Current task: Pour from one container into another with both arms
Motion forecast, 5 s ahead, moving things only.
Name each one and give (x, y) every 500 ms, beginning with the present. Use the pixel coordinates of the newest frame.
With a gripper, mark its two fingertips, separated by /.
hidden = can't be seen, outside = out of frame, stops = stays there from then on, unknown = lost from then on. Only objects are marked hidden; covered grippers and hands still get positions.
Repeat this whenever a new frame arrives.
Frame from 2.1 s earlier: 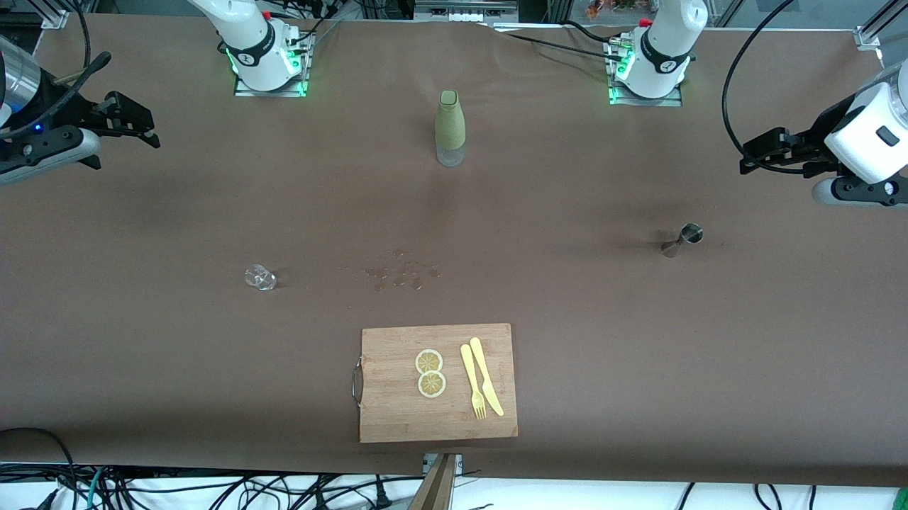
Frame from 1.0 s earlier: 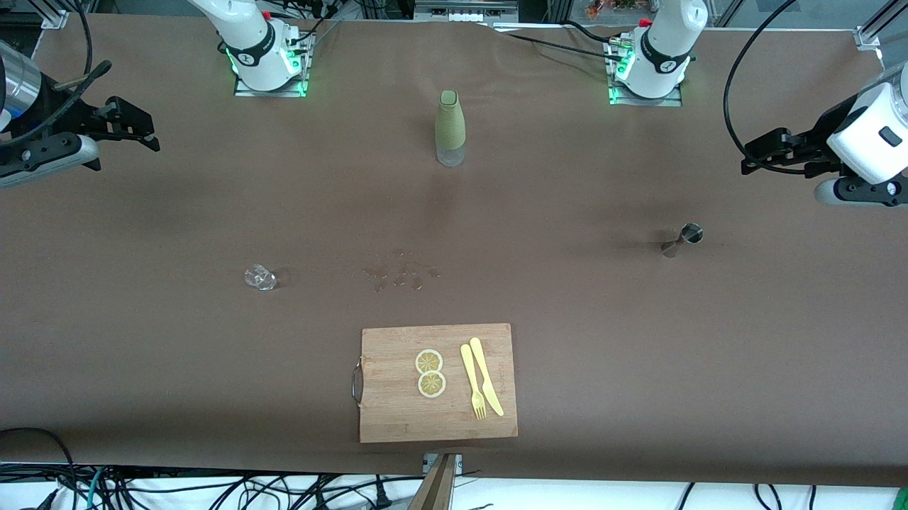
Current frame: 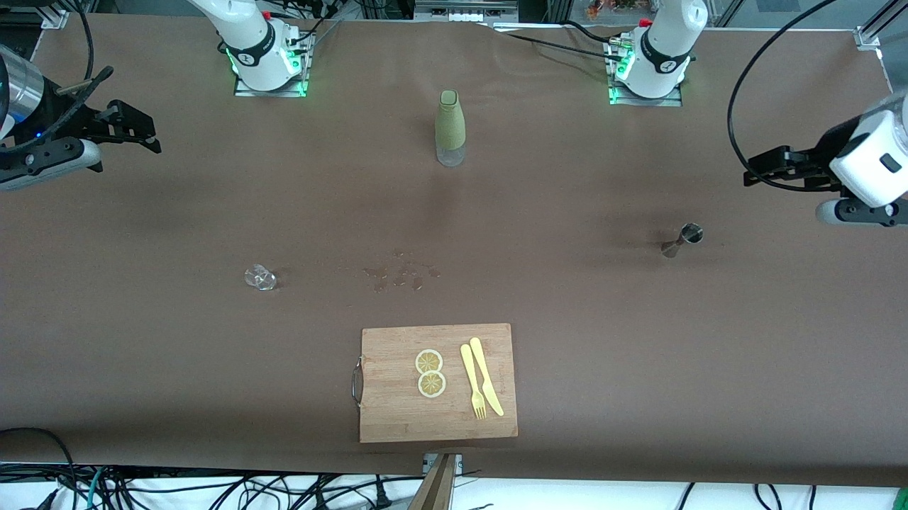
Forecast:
robot's left gripper: (748, 179)/(804, 182) (769, 194)/(815, 212) (783, 206)/(812, 235) (794, 203)/(804, 244) (766, 206)/(762, 248) (737, 203)/(734, 242) (713, 212)/(720, 247) (711, 218)/(720, 253) (694, 220)/(701, 255) (680, 223)/(685, 257) (677, 223)/(682, 258)
robot's right gripper: (102, 167)/(156, 149) (102, 167)/(156, 150) (103, 169)/(157, 151) (129, 185)/(175, 157) (154, 241)/(177, 199) (186, 245)/(189, 200) (201, 255)/(201, 214) (231, 267)/(230, 231) (242, 287)/(240, 251) (253, 297)/(252, 262) (263, 297)/(261, 262)

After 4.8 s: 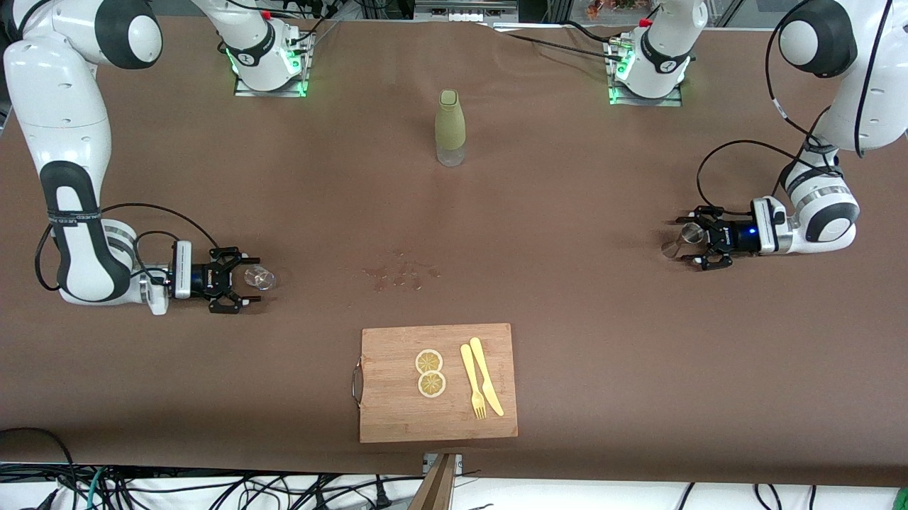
small clear glass cup: (260, 278) (260, 278) (260, 278) (260, 277) (260, 276) (260, 275) (260, 274) (260, 272) (266, 268) (274, 263) (283, 258)
metal jigger: (681, 241) (681, 241) (681, 241) (681, 240) (680, 237) (680, 235) (680, 235) (653, 247) (596, 252) (532, 255) (469, 258)
robot's left gripper: (677, 223)/(682, 258) (673, 223)/(677, 257) (671, 221)/(674, 256) (672, 221)/(676, 254) (669, 230)/(671, 245) (669, 233)/(669, 241) (669, 233)/(670, 241) (645, 244)/(645, 252) (583, 261)/(584, 270) (518, 267)/(518, 275) (459, 257)/(460, 266)
robot's right gripper: (260, 297)/(258, 262) (270, 295)/(269, 261) (273, 293)/(271, 259) (276, 292)/(274, 260) (279, 289)/(277, 262) (280, 286)/(279, 265) (281, 283)/(280, 268) (282, 280)/(281, 269) (279, 277)/(278, 265) (286, 269)/(285, 256) (308, 265)/(307, 251)

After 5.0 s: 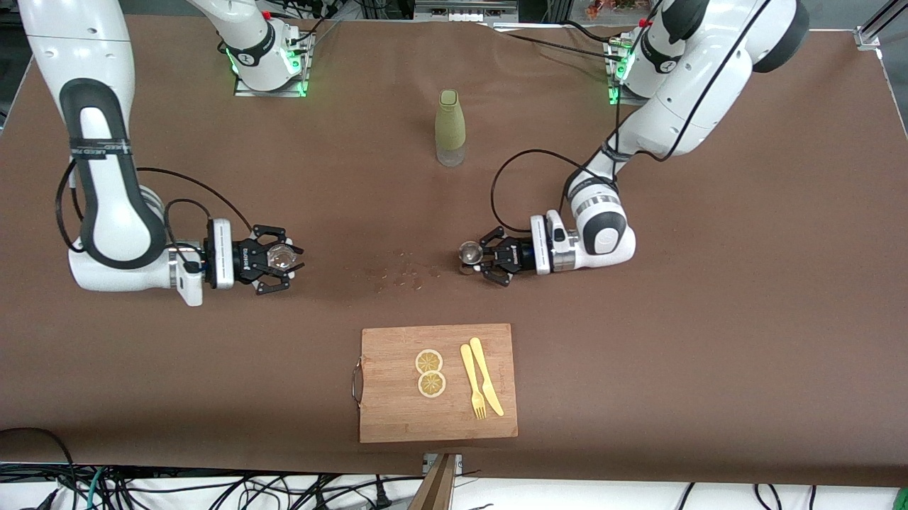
small clear glass cup: (282, 258) (309, 254) (336, 250) (363, 245) (372, 241) (378, 239) (384, 237) (387, 236) (391, 236) stops
metal jigger: (470, 258) (446, 255) (422, 251) (399, 248) stops
robot's left gripper: (460, 257)/(461, 266) (420, 247)/(420, 256) (397, 244)/(398, 252) (391, 248)/(391, 256) stops
robot's right gripper: (307, 265)/(306, 251) (335, 264)/(334, 250) (359, 262)/(359, 248) (376, 254)/(377, 240) (380, 249)/(381, 236) stops

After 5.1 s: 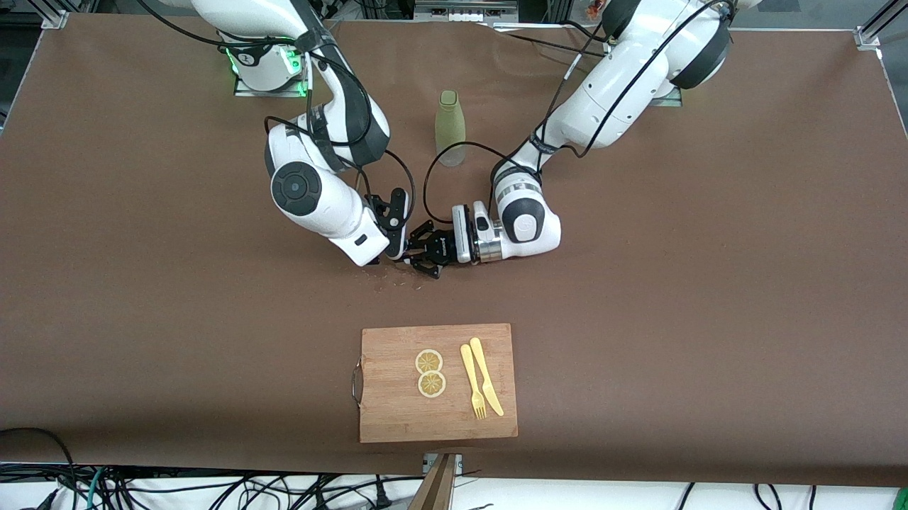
small clear glass cup: (397, 235) (393, 235) (381, 239) (344, 247) (308, 254) (284, 260) (261, 268) (260, 276) (271, 299) (275, 304) (277, 307)
metal jigger: (397, 249) (397, 249) (397, 251) (421, 265) (466, 264) (538, 250) (629, 231) (672, 223) (685, 226) stops
robot's left gripper: (392, 252)/(393, 260) (392, 252)/(393, 260) (392, 253)/(393, 262) (416, 269)/(418, 277) (456, 266)/(456, 275) (535, 252)/(534, 261) (624, 232)/(622, 240) (664, 221)/(663, 228) (678, 226)/(677, 234) (678, 226)/(677, 234) (696, 228)/(692, 258)
robot's right gripper: (381, 246)/(382, 233) (379, 248)/(381, 235) (373, 254)/(377, 240) (347, 258)/(352, 244) (318, 261)/(323, 247) (299, 267)/(303, 252) (280, 275)/(281, 261) (280, 282)/(279, 269) (292, 307)/(291, 294) (304, 315)/(303, 303) (302, 315)/(301, 302)

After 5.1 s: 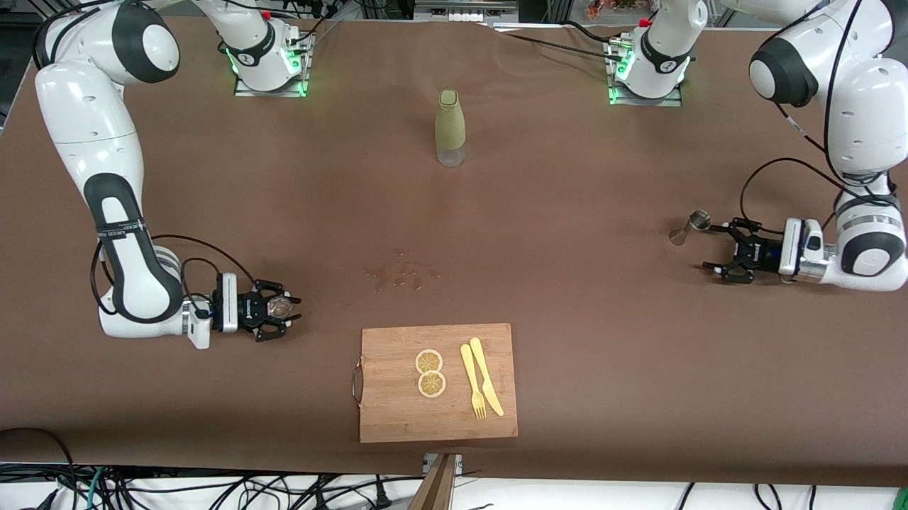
robot's left gripper: (710, 230)/(703, 264) (740, 232)/(733, 269) (743, 227)/(755, 260) (746, 223)/(772, 262) (777, 232)/(825, 263) (741, 183)/(800, 193) (764, 160)/(825, 167) (756, 171)/(816, 179) (764, 174)/(823, 180) stops
robot's right gripper: (301, 316)/(300, 301) (298, 322)/(296, 296) (288, 325)/(285, 289) (268, 322)/(264, 288) (215, 322)/(210, 284) (164, 289)/(172, 242) (137, 225)/(167, 180) (118, 159)/(165, 129) (106, 139)/(159, 115) (101, 144)/(155, 121) (89, 145)/(146, 123)

